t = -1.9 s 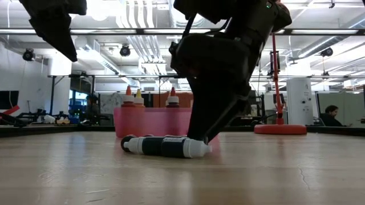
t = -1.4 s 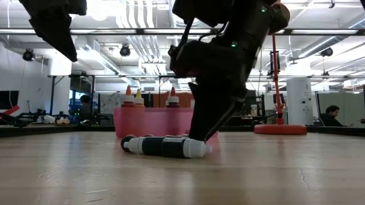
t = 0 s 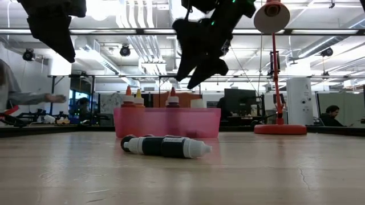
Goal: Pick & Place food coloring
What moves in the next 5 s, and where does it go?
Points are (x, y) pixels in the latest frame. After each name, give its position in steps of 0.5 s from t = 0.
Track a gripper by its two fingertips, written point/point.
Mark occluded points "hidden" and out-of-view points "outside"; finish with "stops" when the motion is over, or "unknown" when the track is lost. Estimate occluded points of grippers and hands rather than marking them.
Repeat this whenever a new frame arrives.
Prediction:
small dark food coloring bottle with white cap: (179, 143) (179, 143) (176, 143) (178, 143) (180, 143) (184, 133) (190, 97) (197, 71) hidden hidden hidden
robot's left gripper: (73, 59)/(74, 57) (74, 59)/(76, 57) (64, 72)/(65, 71) (62, 74)/(63, 72) (63, 74)/(63, 72) (63, 73)/(63, 72) (63, 73)/(63, 72) (68, 72)/(68, 71) (68, 72)/(70, 70) stops
robot's right gripper: (178, 81)/(188, 87) (176, 90)/(185, 102) (179, 139)/(195, 146) (164, 121)/(177, 125) (171, 152)/(184, 150) (182, 158)/(189, 155) (173, 109)/(177, 109) (194, 81)/(198, 81) (183, 87)/(191, 90) (178, 75)/(180, 83) (152, 106)/(165, 113)

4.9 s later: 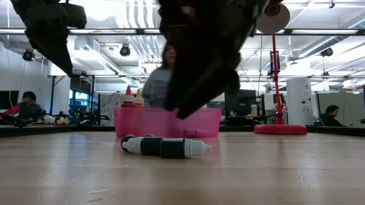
small dark food coloring bottle with white cap: (144, 146) (144, 146) (144, 146) (144, 146) (143, 146) (143, 146) (143, 146) (143, 146) (142, 146) (153, 116) (161, 93)
robot's right gripper: (168, 110)/(179, 117) (150, 102)/(159, 105) (163, 126)/(169, 130) (184, 165)/(186, 160) (183, 134)/(184, 134) (194, 74)/(199, 75) (177, 59)/(186, 66) (147, 90)/(153, 99) (137, 147)/(149, 146) (147, 152)/(151, 152) (190, 72)/(193, 73)

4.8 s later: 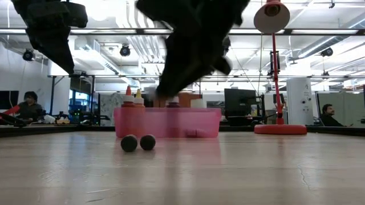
robot's right gripper: (160, 99)/(163, 100) (200, 89)/(203, 89) (201, 120)/(203, 120) (196, 99)/(201, 101) (221, 81)/(215, 85) (359, 74)/(330, 88) outside outside outside (328, 136)/(324, 136) (195, 85)/(198, 86)

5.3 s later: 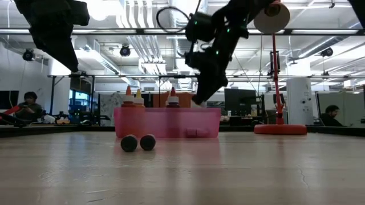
small dark food coloring bottle with white cap: (198, 101) (199, 125) hidden hidden hidden hidden hidden hidden hidden hidden hidden
small dark food coloring bottle with white cap: (148, 142) (148, 142) (148, 142) (148, 142) (151, 142) (155, 142) (160, 142) (180, 64) hidden hidden hidden
robot's left gripper: (76, 68)/(77, 66) (76, 68)/(77, 66) (77, 68)/(78, 66) (77, 68)/(78, 66) (72, 69)/(73, 67) (72, 69)/(73, 67) (72, 69)/(73, 67) (74, 69)/(74, 66) (73, 69)/(74, 66) (109, 54)/(105, 49) (109, 125)/(96, 126)
robot's right gripper: (197, 103)/(199, 104) (197, 125)/(199, 125) (186, 75)/(187, 83) (169, 108)/(156, 100) (150, 132)/(133, 123) (162, 142)/(149, 136) (169, 150)/(162, 148) (178, 68)/(180, 68) (184, 82)/(190, 87) (193, 63)/(198, 71) (216, 59)/(223, 64)

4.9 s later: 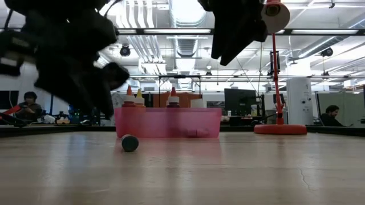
small dark food coloring bottle with white cap: (129, 143) (132, 143) (134, 142) (145, 105) (160, 88) (146, 105) hidden hidden hidden hidden hidden
robot's left gripper: (106, 109)/(95, 108) (142, 121)/(130, 123) (134, 151)/(122, 154) (145, 116)/(144, 116) (157, 73)/(158, 73) (148, 108)/(150, 109) (171, 34)/(174, 32) (146, 13)/(145, 4) (113, 19)/(110, 9) (97, 46)/(93, 37) (91, 66)/(87, 58)
robot's right gripper: (214, 59)/(222, 64) (226, 69)/(231, 72) (241, 90)/(245, 90) (232, 64)/(236, 64) (247, 48)/(250, 48) (244, 49)/(247, 49) (239, 42)/(242, 42) (240, 11)/(239, 18) (279, 17)/(276, 25) (283, 27)/(280, 32) (290, 75)/(286, 80)

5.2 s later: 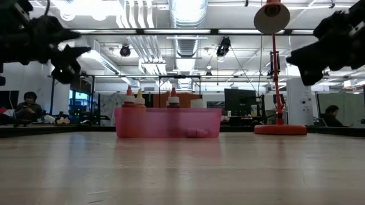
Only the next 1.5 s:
robot's left gripper: (88, 53)/(83, 45) (88, 52)/(83, 44) (89, 62)/(84, 54) (89, 61)/(84, 52)
robot's right gripper: (291, 58)/(287, 62) (293, 43)/(289, 48) (294, 48)/(289, 54) (293, 48)/(290, 52)

